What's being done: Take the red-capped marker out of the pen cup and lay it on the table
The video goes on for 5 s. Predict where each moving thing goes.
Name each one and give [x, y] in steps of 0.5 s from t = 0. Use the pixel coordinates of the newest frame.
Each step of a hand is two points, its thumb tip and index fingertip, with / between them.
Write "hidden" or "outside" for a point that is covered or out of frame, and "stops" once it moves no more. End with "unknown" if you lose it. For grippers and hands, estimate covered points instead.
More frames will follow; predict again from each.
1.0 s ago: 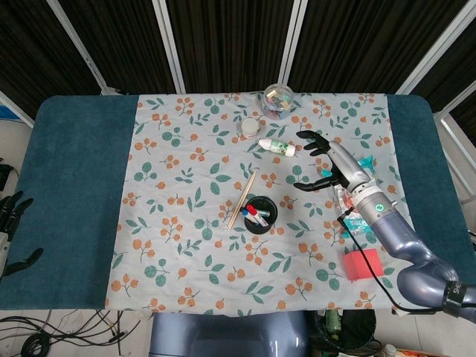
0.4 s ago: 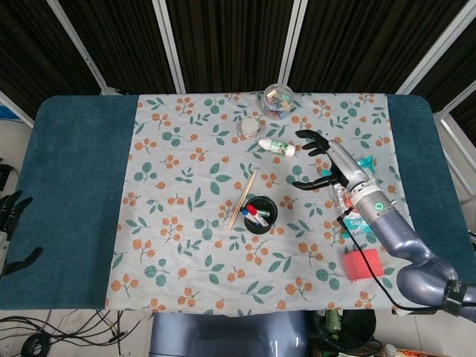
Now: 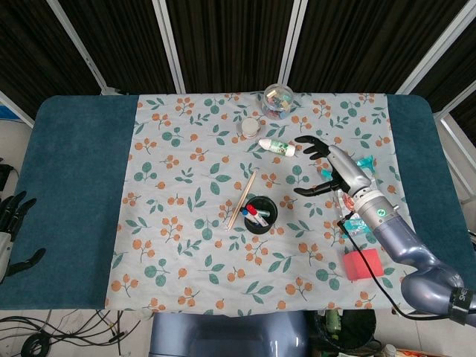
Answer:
red-capped marker: [257, 216] [257, 216] [257, 216] [257, 216] [257, 216] [258, 216] [260, 212] [291, 186] [320, 210] [309, 218] [294, 218]
right robot hand: [294, 190]/[295, 140] [289, 198]/[285, 153] [269, 206]/[265, 178] [259, 216]/[253, 196] [253, 216]/[248, 204] [253, 213]/[249, 205] [258, 208]/[255, 198] [294, 181]/[292, 172] [322, 204]/[319, 195] [309, 211]/[307, 194] [311, 208]/[314, 158]

